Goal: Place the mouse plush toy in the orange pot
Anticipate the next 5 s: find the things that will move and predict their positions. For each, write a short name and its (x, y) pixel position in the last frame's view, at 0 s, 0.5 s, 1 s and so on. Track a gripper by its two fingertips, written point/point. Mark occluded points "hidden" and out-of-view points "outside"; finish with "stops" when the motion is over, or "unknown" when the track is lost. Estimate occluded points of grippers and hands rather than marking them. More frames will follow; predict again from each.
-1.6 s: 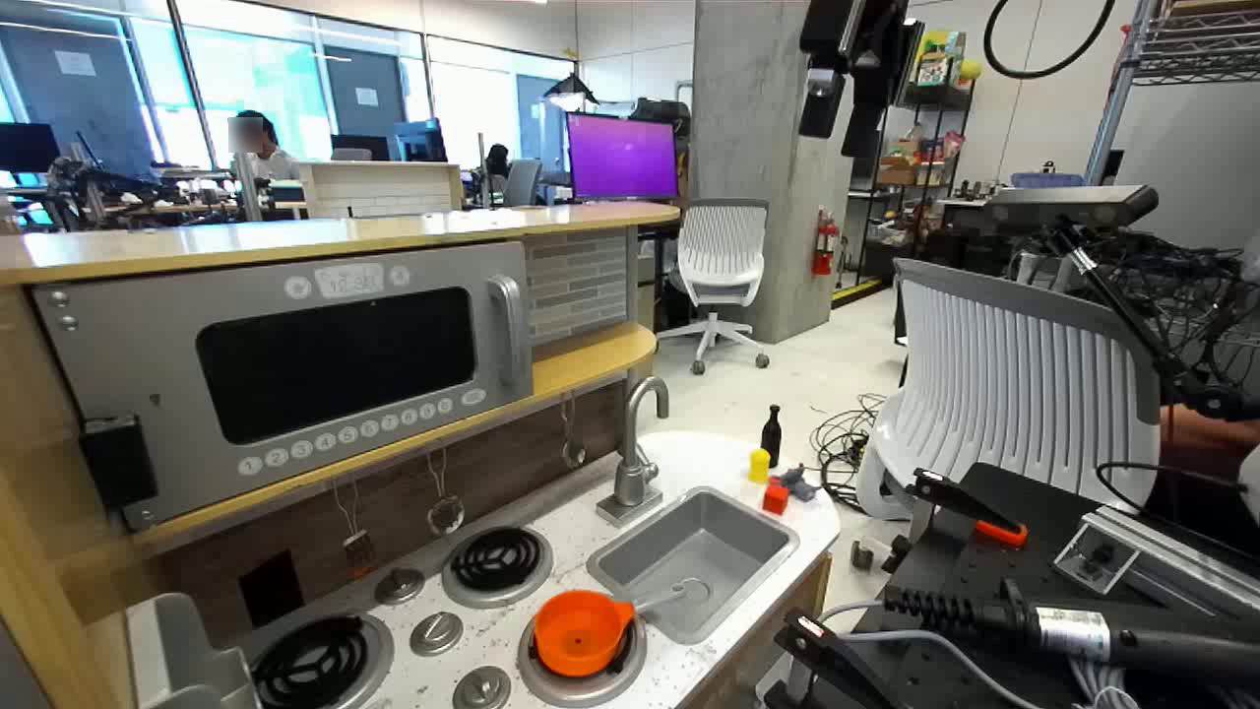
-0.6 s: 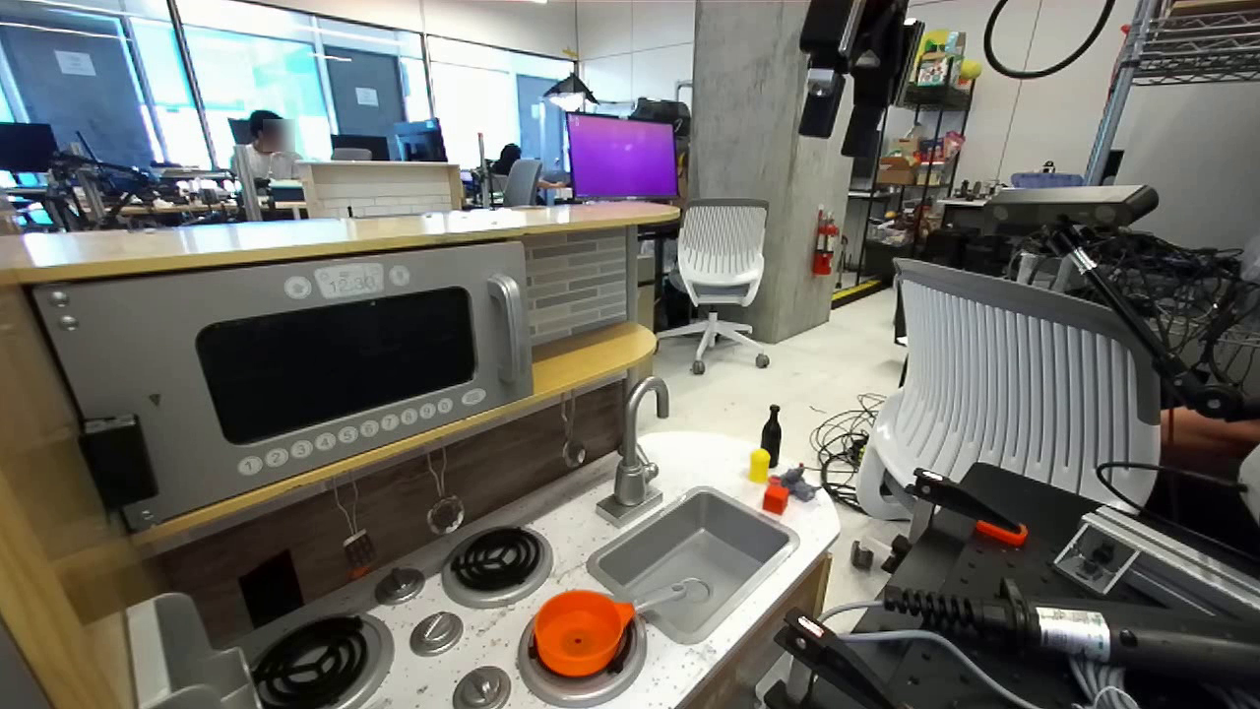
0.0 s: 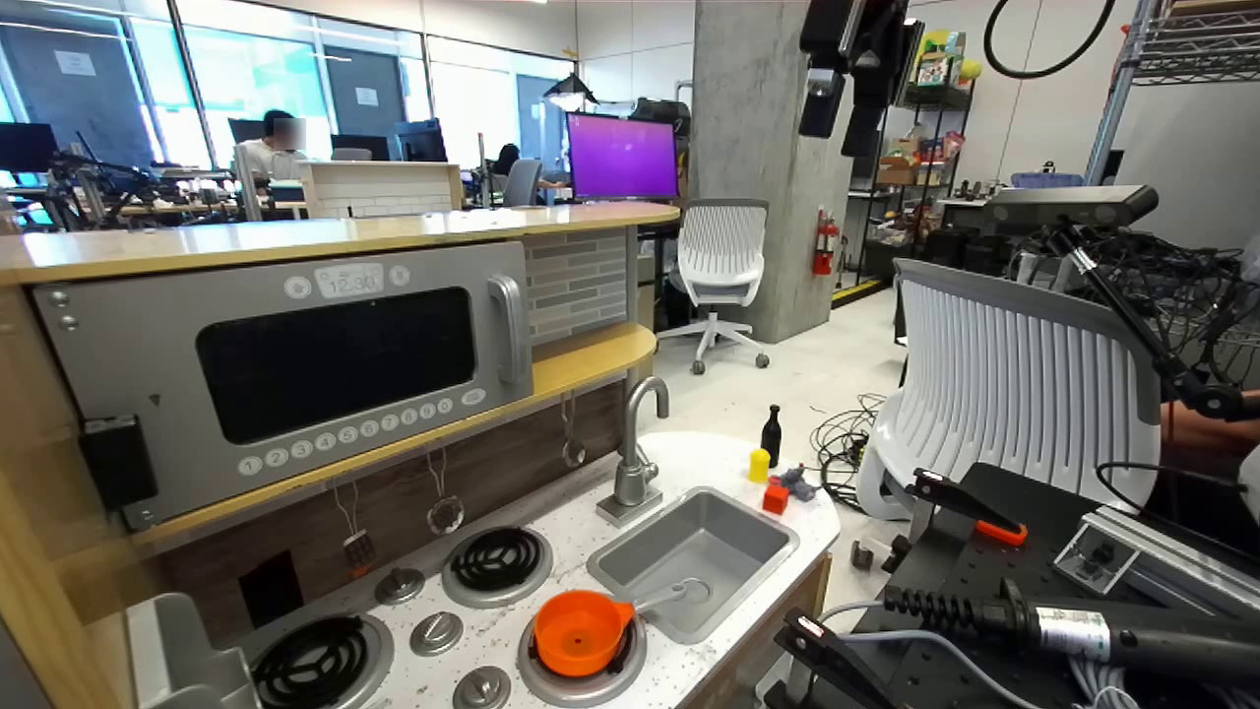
gripper: (854, 156)/(817, 139) (854, 156)/(817, 139) (854, 156)/(817, 139) (854, 156)/(817, 139) (854, 156)/(817, 139) (854, 156)/(817, 139) (854, 156)/(817, 139) (854, 156)/(817, 140) (859, 185)/(822, 176) (858, 290)/(817, 301) (879, 376)/(837, 391)

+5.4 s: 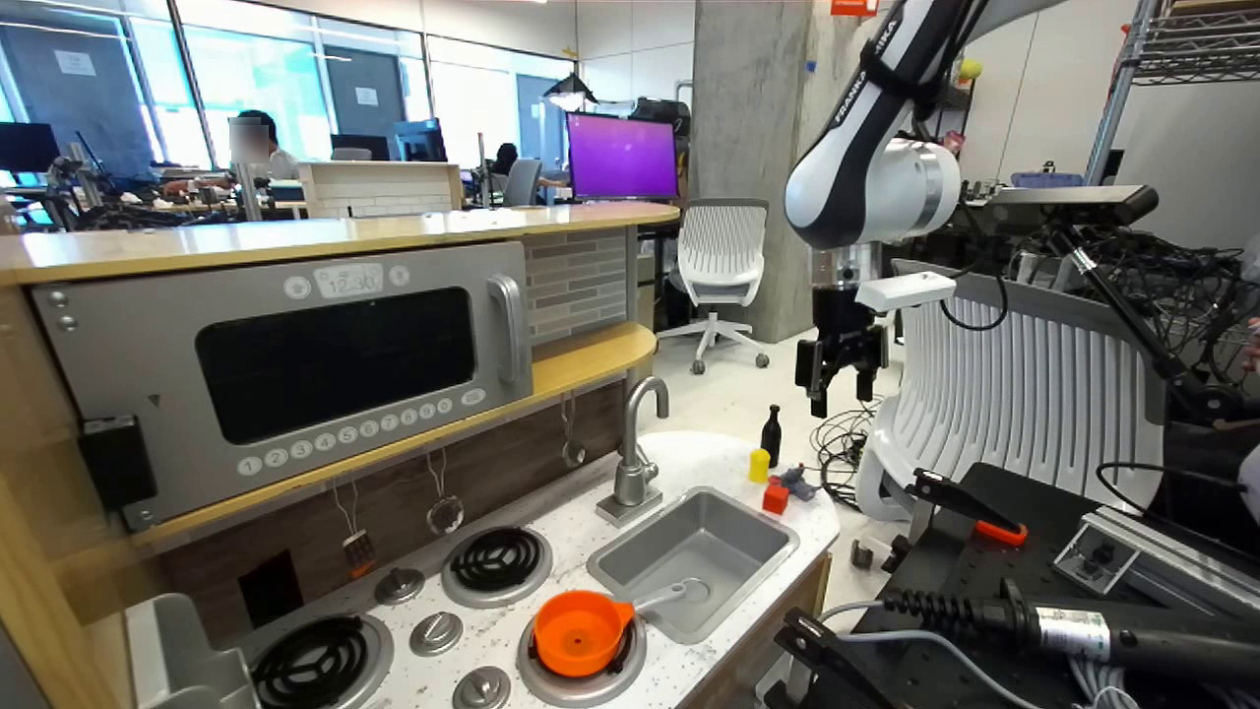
gray mouse plush toy: (793, 483) (793, 483) (793, 483) (793, 483) (793, 483) (794, 483) (794, 481) (787, 471) (772, 455) (749, 443) (721, 474)
gripper: (865, 400)/(824, 416) (845, 417)/(808, 436) (832, 432)/(797, 452) (827, 450)/(794, 472) (826, 452)/(793, 473) (819, 458)/(790, 478) (808, 472)/(794, 483) (795, 474)/(791, 477) (775, 449)/(771, 452) (753, 434)/(749, 437) (723, 456)/(719, 459)

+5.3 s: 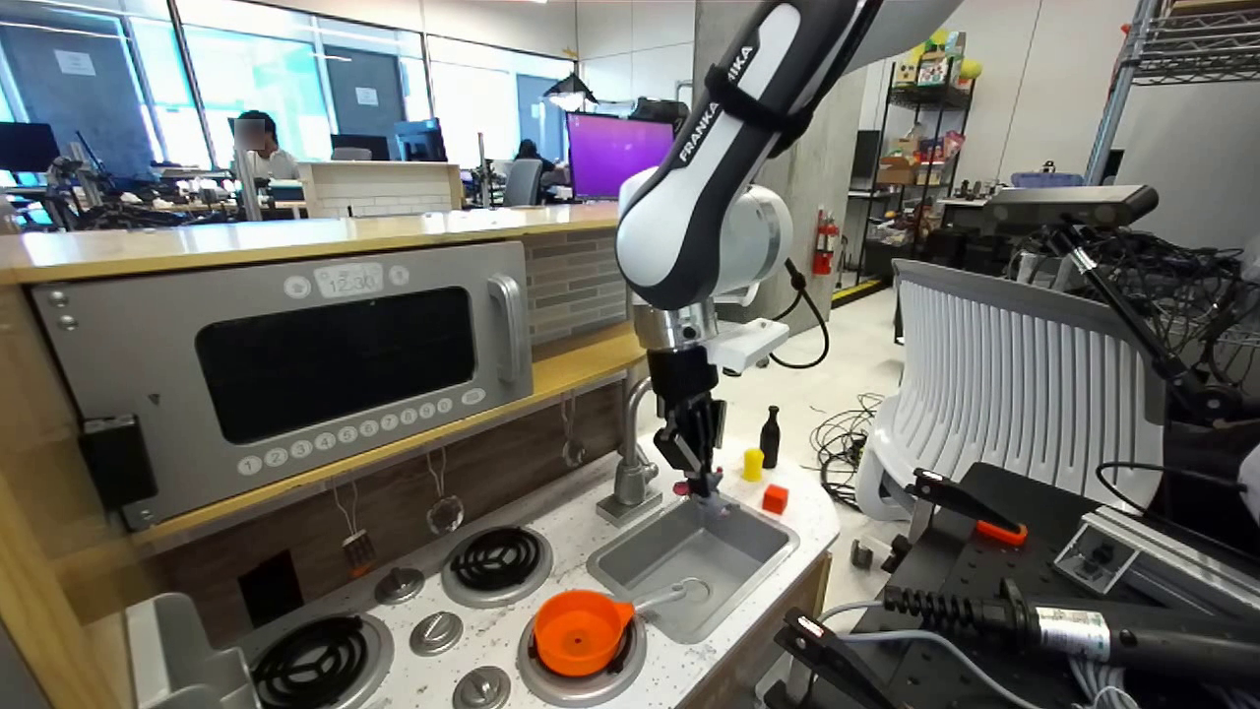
gray mouse plush toy: (703, 494) (678, 540) (634, 573) (606, 570) (589, 559) (577, 578) (575, 591) (575, 601) stops
gripper: (707, 488)/(703, 492) (681, 531)/(677, 536) (636, 560)/(631, 566) (610, 563)/(603, 570) (592, 541)/(585, 546) (578, 563)/(571, 570) (586, 578)/(574, 589) (597, 561)/(554, 603) (615, 540)/(557, 591) (694, 527)/(638, 569) (755, 500)/(703, 543)

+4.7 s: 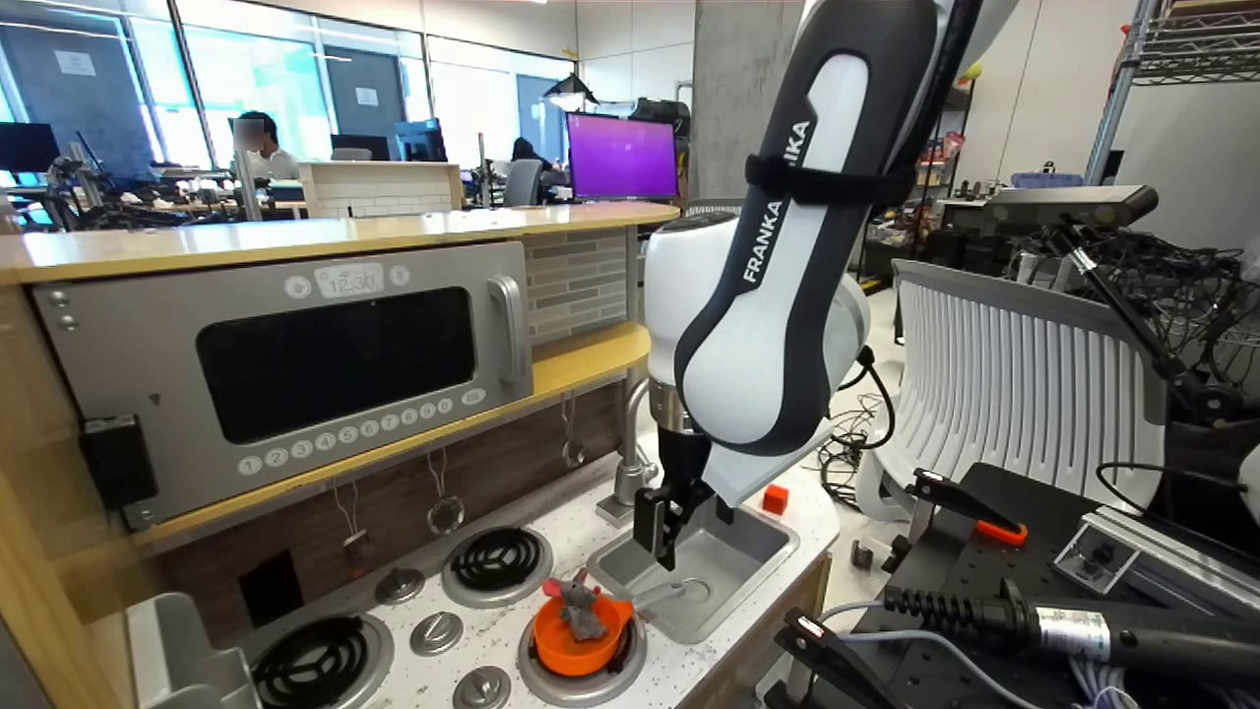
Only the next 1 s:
gripper: (722, 520)/(668, 562) (778, 471)/(730, 513) (800, 433)/(755, 469)

